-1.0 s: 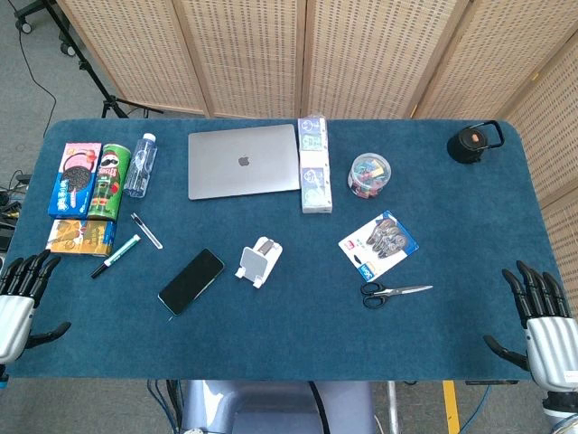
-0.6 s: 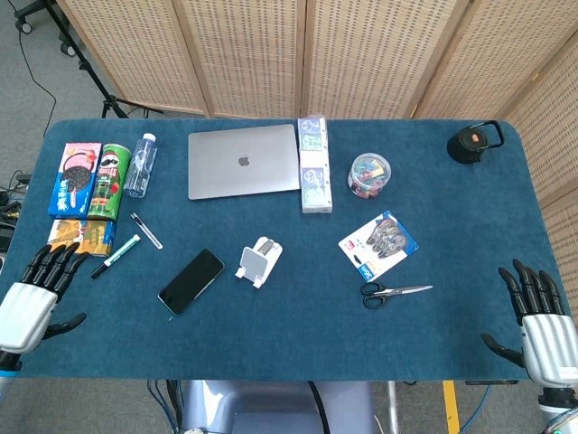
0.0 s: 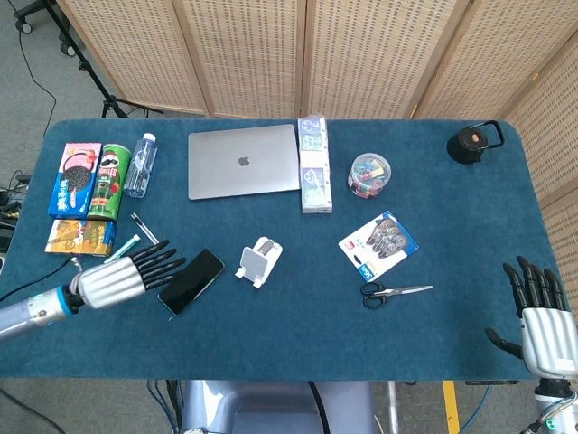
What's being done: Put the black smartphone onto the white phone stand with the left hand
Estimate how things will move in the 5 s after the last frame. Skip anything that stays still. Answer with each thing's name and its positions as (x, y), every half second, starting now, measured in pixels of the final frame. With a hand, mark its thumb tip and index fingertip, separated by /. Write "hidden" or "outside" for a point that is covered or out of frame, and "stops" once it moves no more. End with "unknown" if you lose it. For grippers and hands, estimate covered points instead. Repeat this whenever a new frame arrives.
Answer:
black smartphone: (191, 281) (191, 281) (192, 281) (193, 282) (203, 285) (205, 285) (206, 285) (206, 285) (205, 285) (198, 288) (193, 283)
left robot hand: (165, 281)/(185, 260) (175, 276)/(200, 256) (180, 279)/(205, 259) (184, 284)/(209, 267) (194, 294)/(225, 289) (197, 292)/(232, 290) (198, 287)/(236, 284) (197, 285)/(235, 278) (195, 282)/(233, 271) (185, 282)/(218, 269) (179, 276)/(209, 263)

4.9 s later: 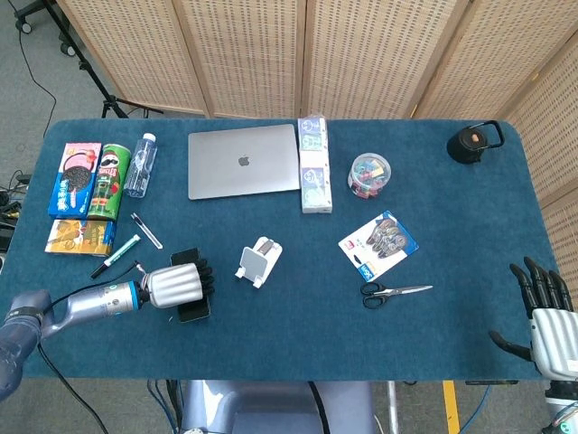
black smartphone: (191, 285) (208, 269) (238, 251) (241, 250) (246, 248) (252, 249) (254, 249) (251, 253) stops
left robot hand: (177, 278)/(207, 264) (192, 262)/(225, 255) (216, 254)/(256, 248) (222, 249)/(264, 247) (227, 246)/(267, 244) (233, 246)/(271, 245) (236, 245)/(274, 246) (233, 249)/(273, 250) (233, 249)/(271, 251) (233, 246)/(270, 249) (214, 251)/(239, 244)
right robot hand: (490, 332)/(511, 265) (490, 334)/(511, 266) (489, 337)/(509, 269) (490, 338)/(512, 269) (491, 339)/(514, 269) (493, 339)/(517, 269) (493, 338)/(517, 269) (491, 340)/(515, 270) (490, 341)/(513, 271) stops

